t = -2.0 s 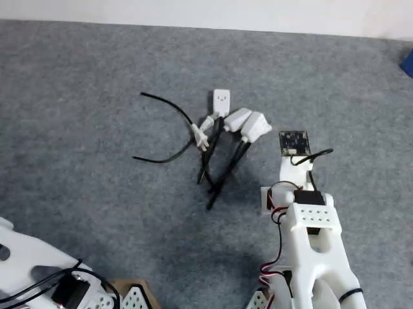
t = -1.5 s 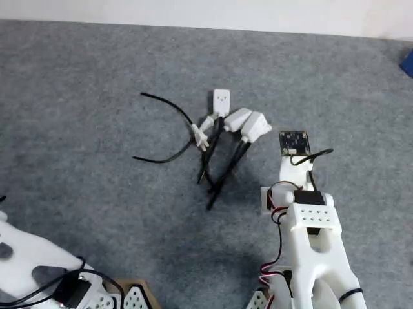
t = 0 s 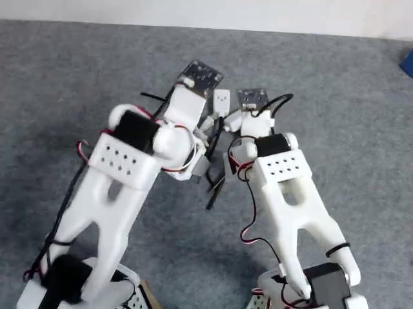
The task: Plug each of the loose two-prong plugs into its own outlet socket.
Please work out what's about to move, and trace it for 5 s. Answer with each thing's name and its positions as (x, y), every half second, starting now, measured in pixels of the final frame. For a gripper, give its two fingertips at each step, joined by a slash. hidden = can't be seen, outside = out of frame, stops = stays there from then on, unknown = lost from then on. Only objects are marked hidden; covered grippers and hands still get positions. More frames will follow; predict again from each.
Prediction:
white outlet socket with long black cord: hidden hidden hidden (254, 127) hidden hidden hidden (252, 131) (245, 131) (236, 127) (236, 127)
white outlet socket with straight black cord: (221, 103) (221, 103) (221, 103) (221, 103) (221, 103) (221, 103) (221, 103) (221, 103) (220, 102) (214, 100) (214, 100)
left gripper: (176, 158)/(205, 171) (168, 157)/(198, 169) (161, 156)/(191, 166) (154, 154)/(184, 164) (141, 145)/(170, 151) (128, 136)/(156, 139) (120, 130)/(148, 131) (121, 131)/(149, 132) (125, 137)/(150, 138) stops
right gripper: (221, 164)/(250, 158) (221, 165)/(250, 159) (221, 166)/(250, 159) (221, 167)/(250, 159) (220, 152)/(250, 145) (220, 137)/(249, 132) (225, 127)/(254, 127) (235, 127)/(261, 133) (228, 126)/(253, 129) (223, 124)/(245, 127) (225, 124)/(245, 127)

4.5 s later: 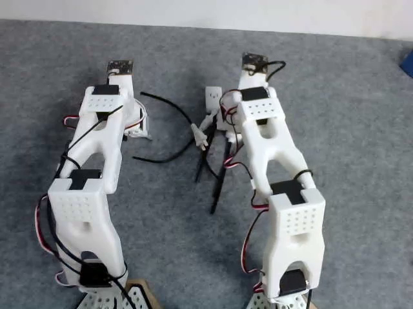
white outlet socket with long black cord: (236, 127) (236, 127) (236, 127) (234, 128) hidden hidden hidden hidden hidden (192, 233) (192, 233)
left gripper: (125, 137)/(152, 138) (125, 137)/(152, 138) (125, 137)/(152, 138) (125, 137)/(152, 138) (125, 137)/(152, 139) (125, 137)/(151, 139) (125, 138)/(151, 140) (123, 135)/(150, 137) (121, 132)/(148, 133) (119, 128)/(146, 129) (122, 107)/(150, 111)
right gripper: (223, 124)/(245, 127) (225, 124)/(245, 127) (225, 124)/(245, 127) (224, 126)/(243, 128) (218, 152)/(233, 149) (207, 194)/(218, 184) (196, 236)/(202, 218) (220, 215)/(231, 203) (252, 179)/(272, 175) (284, 143)/(313, 148) (290, 154)/(312, 163)

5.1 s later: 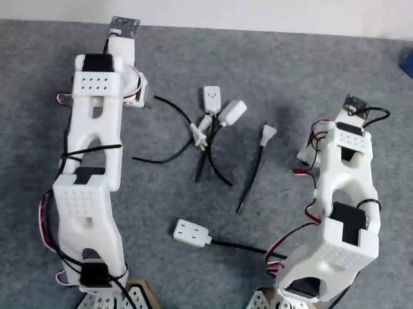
left gripper: (123, 103)/(151, 107) (130, 120)/(154, 119) (131, 126)/(155, 124) (130, 126)/(154, 124) (129, 126)/(153, 124) (129, 126)/(153, 124) (129, 126)/(153, 124) (126, 123)/(151, 122) (122, 118)/(148, 119) (121, 119)/(149, 123) (125, 151)/(156, 159)
right gripper: (291, 156)/(312, 166) (277, 143)/(300, 152) (249, 134)/(273, 142) (240, 127)/(264, 134) (249, 127)/(271, 131) (252, 129)/(270, 130) (260, 128)/(272, 130) (250, 161)/(259, 159) (234, 201)/(242, 195) (220, 217)/(227, 209) (220, 206)/(228, 198)

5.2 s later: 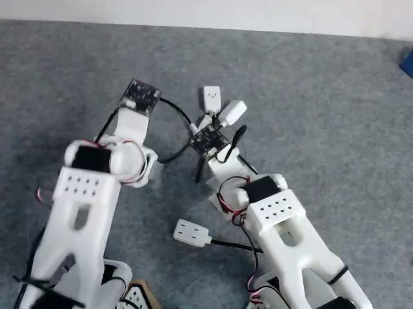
left gripper: (127, 164)/(159, 173) (134, 167)/(182, 179) (97, 143)/(146, 143) (111, 157)/(156, 162) (126, 171)/(166, 181) (133, 177)/(171, 189) (128, 173)/(167, 182) (119, 171)/(162, 176) (110, 170)/(156, 170) (105, 169)/(152, 167) (105, 169)/(152, 167)
right gripper: (220, 201)/(228, 194) (203, 210)/(210, 202) (198, 217)/(205, 209) (200, 217)/(207, 209) (202, 217)/(209, 209) (199, 217)/(206, 209) (192, 218)/(199, 210) (188, 222)/(195, 213) (185, 226)/(191, 217) (182, 228)/(188, 219) (182, 229)/(188, 220)

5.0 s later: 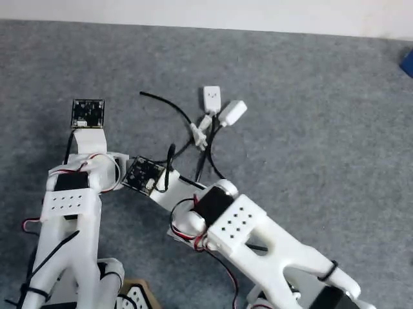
white outlet socket with long black cord: (192, 233) hidden hidden hidden hidden (194, 233) (199, 233) stops
left gripper: (105, 169)/(152, 167) (102, 170)/(149, 166) (97, 170)/(144, 163) (95, 169)/(142, 161) (95, 169)/(142, 161) (95, 169)/(142, 161) (96, 169)/(143, 162) (128, 180)/(170, 197) (158, 196)/(184, 233) (174, 211)/(179, 253) (187, 221)/(181, 259)
right gripper: (182, 229)/(188, 220) (176, 232)/(182, 223) (174, 232)/(180, 223) (180, 230)/(186, 221) (182, 230)/(188, 221) (183, 230)/(188, 221) (178, 217)/(192, 197) (243, 164)/(268, 155) (284, 153)/(311, 152) (274, 179)/(296, 176) (268, 194)/(287, 191)

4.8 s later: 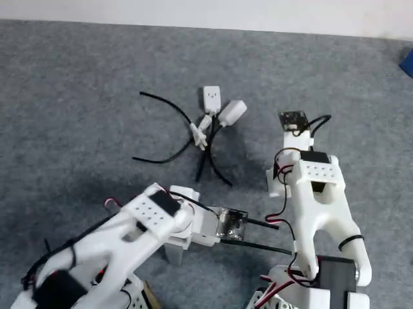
white outlet socket with long black cord: (201, 233) (203, 231) (200, 220) hidden hidden hidden hidden hidden hidden hidden hidden
left gripper: (184, 220)/(176, 265) (191, 222)/(187, 251) (191, 212)/(190, 233) (189, 187)/(191, 206) (104, 150)/(115, 163) outside outside outside outside (64, 144)/(109, 150) (146, 111)/(187, 118)
right gripper: (268, 194)/(288, 191) (266, 194)/(285, 191) (265, 194)/(284, 191) (265, 192)/(284, 189) (265, 191)/(283, 187) (258, 193)/(277, 189) (252, 196)/(270, 191) (252, 196)/(270, 191) (252, 196)/(270, 191) (249, 180)/(271, 176) (243, 140)/(272, 136)

